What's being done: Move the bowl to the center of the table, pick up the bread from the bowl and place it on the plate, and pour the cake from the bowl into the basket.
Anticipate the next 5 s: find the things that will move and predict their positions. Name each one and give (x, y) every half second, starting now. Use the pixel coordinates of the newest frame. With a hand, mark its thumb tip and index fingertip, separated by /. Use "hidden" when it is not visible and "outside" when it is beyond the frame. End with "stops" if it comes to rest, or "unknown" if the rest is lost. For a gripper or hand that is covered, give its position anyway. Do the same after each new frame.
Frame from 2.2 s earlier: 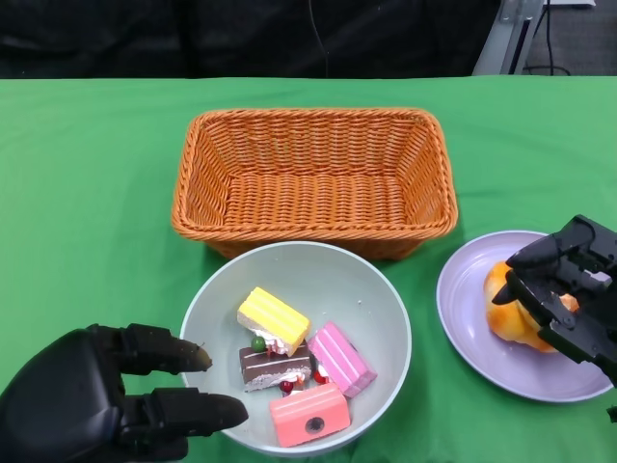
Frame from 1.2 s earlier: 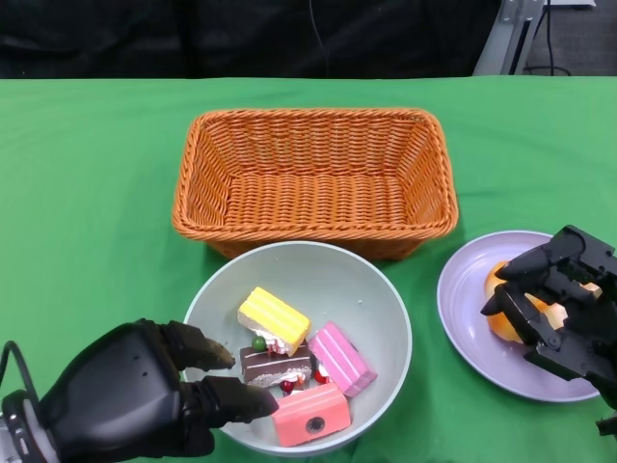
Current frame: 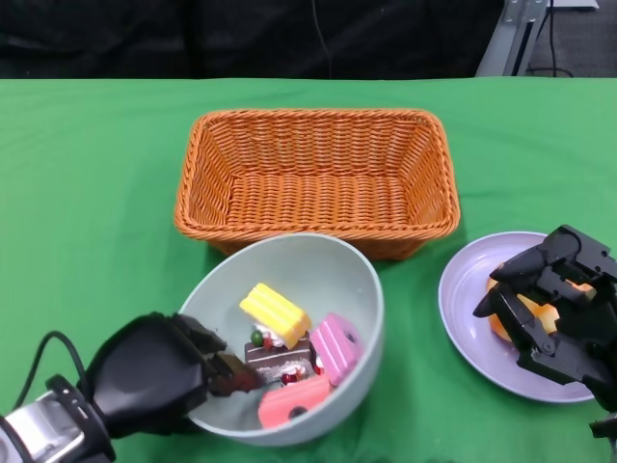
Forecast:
pale grey-green bowl: (281, 340) (270, 334) (290, 333) (284, 310) (278, 287) (277, 256) (284, 214) (297, 163) (320, 146) (337, 137) (345, 136)
yellow cake slice: (275, 315) (261, 316) (267, 313) (261, 295) (255, 276) (253, 249) (258, 210) (270, 165) (294, 154) (308, 146) hidden
chocolate cake slice: (280, 361) (273, 358) (277, 357) (273, 339) (269, 322) (270, 296) (279, 258) (297, 205) (320, 183) (334, 174) hidden
magenta cake slice: (336, 348) (326, 335) (338, 337) (338, 313) (337, 289) (339, 259) (345, 221) (350, 171) (368, 154) (380, 146) hidden
salmon pink cake slice: (296, 403) (293, 393) (309, 388) (309, 366) (308, 343) (309, 313) (314, 272) (317, 224) hidden hidden hidden
left robot hand: (206, 422)/(263, 383) (210, 436)/(264, 396) (230, 424)/(263, 410) (232, 410)/(258, 394) (233, 396)/(252, 378) (235, 370)/(250, 348) (238, 325)/(253, 297) (256, 266)/(268, 220) (282, 242)/(294, 185) (301, 226)/(310, 166) (308, 216)/(312, 148)
right robot hand: (492, 290)/(490, 276) (494, 289)/(493, 274) (492, 289)/(491, 274) (490, 291)/(487, 278) (489, 292)/(483, 281) (484, 297)/(477, 286) (475, 307)/(468, 293) (447, 326)/(442, 311) (432, 337)/(427, 321) (424, 344)/(419, 328) (418, 349)/(412, 334)

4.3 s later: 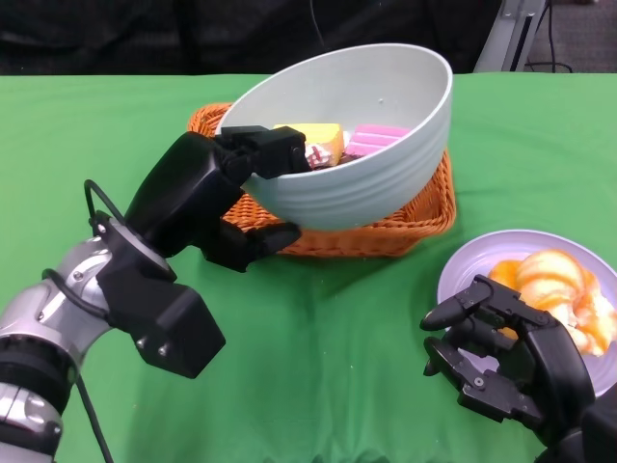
pale grey-green bowl: (334, 137) (342, 137) (350, 136) (348, 125) (338, 106) (332, 96) (333, 100) (333, 103) (328, 101) (321, 97) (315, 89)
left robot hand: (298, 231)/(309, 174) (305, 220)/(311, 156) (312, 210)/(313, 137) (311, 193)/(307, 118) (305, 173)/(297, 97) (300, 159)/(289, 85) (298, 155)/(285, 86) (295, 151)/(280, 87) (290, 141)/(273, 82) (283, 130)/(265, 76) (277, 115)/(257, 67)
right robot hand: (426, 341)/(421, 326) (420, 347)/(414, 332) (415, 352)/(408, 338) (412, 352)/(405, 338) (410, 348)/(404, 334) (408, 347)/(403, 332) (406, 348)/(401, 334) (404, 350)/(400, 335) (402, 354)/(398, 339) (400, 358)/(397, 344) (399, 361)/(395, 347)

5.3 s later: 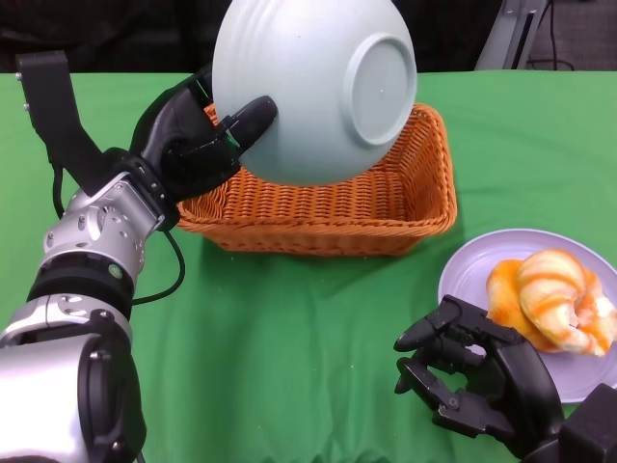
pale grey-green bowl: (314, 81) (303, 85) (301, 84) (300, 83) (299, 82) (312, 84) (326, 86) (337, 85) (344, 80) (337, 83) (311, 88)
yellow cake slice: hidden hidden hidden hidden (315, 179) (311, 183) (306, 187) stops
salmon pink cake slice: hidden hidden hidden hidden (266, 196) (254, 197) (242, 199) (234, 200) stops
left robot hand: (274, 103)/(253, 60) (265, 101)/(246, 62) (264, 98)/(244, 64) (263, 96)/(241, 67) (261, 93)/(239, 69) (267, 99)/(248, 69) (273, 105)/(257, 68) (282, 121)/(271, 69) (296, 152)/(294, 72) (297, 178)/(296, 113) (275, 197)/(283, 159)
right robot hand: (398, 362)/(394, 347) (397, 364)/(393, 349) (396, 363)/(392, 349) (394, 362)/(391, 349) (392, 362)/(390, 348) (392, 362)/(390, 349) (392, 363)/(389, 350) (391, 363)/(389, 350) (391, 361)/(389, 348) (394, 358)/(391, 345) (396, 347)/(391, 334)

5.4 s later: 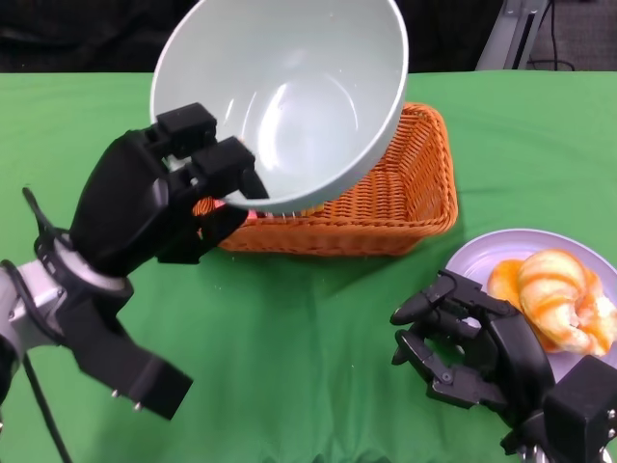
pale grey-green bowl: (279, 92) (257, 148) (242, 226) (226, 283) (216, 328) (197, 340) (185, 328) (194, 322) (209, 325) (225, 327) (231, 329)
left robot hand: (247, 209)/(264, 198) (228, 262)/(239, 262) (199, 328)/(214, 332) (180, 381)/(196, 385) (166, 420)/(176, 418) (140, 434)/(152, 432) (139, 428)/(157, 423) (153, 424)/(164, 384) (164, 429)/(167, 329) (176, 434)/(171, 274) (171, 369)/(161, 253)
right robot hand: (397, 334)/(391, 321) (399, 327)/(392, 313) (402, 323)/(395, 310) (404, 319)/(397, 307) (403, 326)/(397, 312) (398, 329)/(392, 316) (395, 328)/(389, 315) (396, 328)/(389, 315) (396, 331)/(389, 318) stops

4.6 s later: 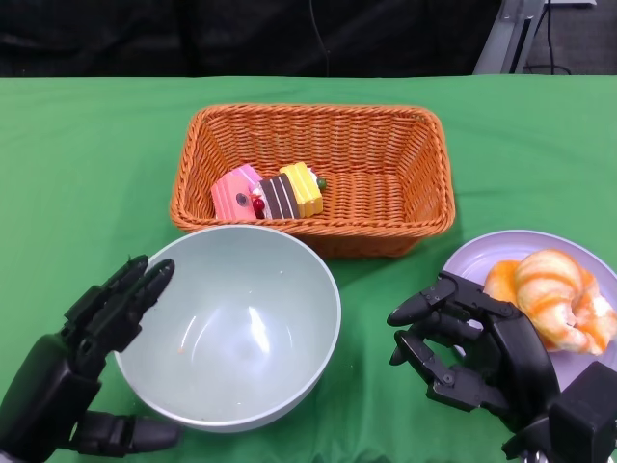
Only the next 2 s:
pale grey-green bowl: (228, 328) (231, 329) (234, 329) (254, 329) (255, 329)
left robot hand: (178, 435)/(172, 263) (170, 353)/(158, 250) (190, 327)/(201, 306) (227, 359)/(238, 349) (231, 361)/(246, 351)
right robot hand: (396, 335)/(389, 322) (396, 335)/(389, 322) (397, 341)/(390, 330) (389, 338)/(380, 327) (375, 351)/(366, 340)

